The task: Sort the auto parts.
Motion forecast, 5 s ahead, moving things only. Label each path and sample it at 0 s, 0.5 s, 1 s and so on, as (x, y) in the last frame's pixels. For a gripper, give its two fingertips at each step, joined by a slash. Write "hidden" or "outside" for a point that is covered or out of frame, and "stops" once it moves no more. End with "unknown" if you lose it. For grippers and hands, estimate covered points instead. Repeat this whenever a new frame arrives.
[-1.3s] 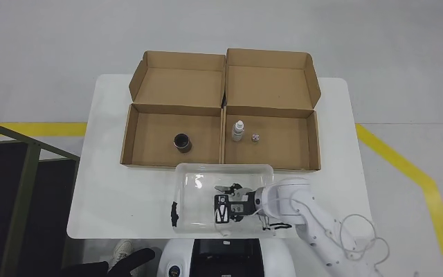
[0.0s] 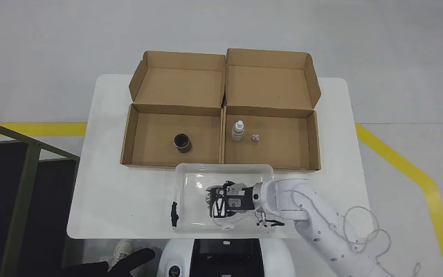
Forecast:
silver metal cylindrical part: (213, 198) (189, 184) (190, 156) (197, 148) (192, 146) (185, 145) (195, 141) (199, 140) stops
robot's right gripper: (209, 206)/(209, 191) (183, 193)/(185, 174) (180, 165)/(184, 144) (191, 159)/(195, 135) (182, 161)/(186, 140) (175, 157)/(179, 140) (189, 146)/(194, 132) (196, 141)/(201, 129) (195, 141)/(200, 130) (195, 142)/(200, 131) (193, 151)/(206, 124)

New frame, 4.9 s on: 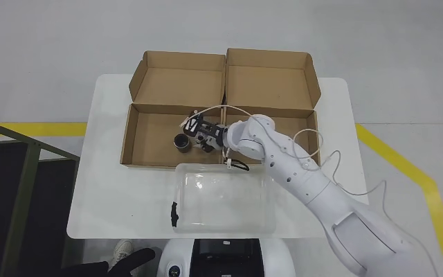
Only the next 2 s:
robot's right gripper: (194, 148)/(204, 127) (186, 152)/(202, 114) (185, 158)/(202, 112) (217, 175)/(234, 124) (273, 170)/(303, 127)

